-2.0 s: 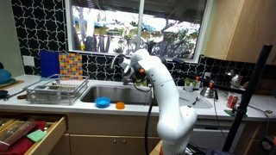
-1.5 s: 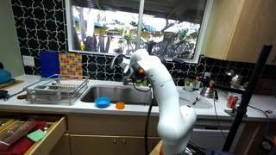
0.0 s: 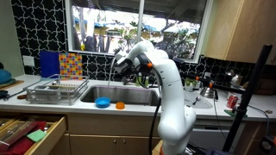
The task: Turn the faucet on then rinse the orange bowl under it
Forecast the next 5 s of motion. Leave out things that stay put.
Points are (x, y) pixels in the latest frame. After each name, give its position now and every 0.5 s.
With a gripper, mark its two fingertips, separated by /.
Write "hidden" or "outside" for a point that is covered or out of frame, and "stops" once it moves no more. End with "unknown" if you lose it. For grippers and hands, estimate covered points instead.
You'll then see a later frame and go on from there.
gripper: (138, 76)/(131, 79) (138, 77)/(130, 80) (136, 79)/(128, 83) (138, 83)/(129, 86) (137, 85)/(128, 87) (132, 89)/(122, 92) (132, 95)/(125, 98) (131, 98)/(123, 102) (129, 98)/(122, 102) (125, 101)/(118, 105) (124, 102)/(117, 107)

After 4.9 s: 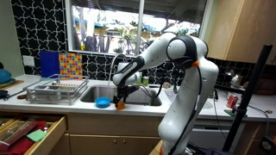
orange bowl: (120, 105) (121, 103) (122, 101) (123, 98) (121, 95) (116, 92) (109, 90) (107, 90) stops
gripper: (124, 102)/(117, 107) (124, 103)/(118, 107) (124, 103)/(119, 107) (126, 95)/(121, 99) (125, 93)/(119, 97) (120, 91)/(113, 94) (112, 90)/(105, 91) (110, 88)/(103, 88) stops

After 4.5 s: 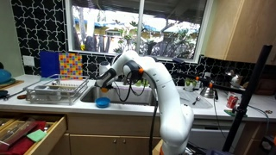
orange bowl: (104, 89) (105, 90) (106, 90) (105, 90) (106, 91) (111, 91) (118, 91) (124, 90) (124, 97) (124, 105) (125, 106)
gripper: (108, 90)/(101, 88) (108, 89)/(102, 88) (109, 90)/(103, 89) (109, 91)/(103, 90) (108, 92)/(101, 91) (116, 92)/(108, 92) (123, 89)/(116, 90) (128, 89)/(121, 91) (127, 95)/(120, 96) (128, 103)/(122, 105) (128, 104)/(124, 107)

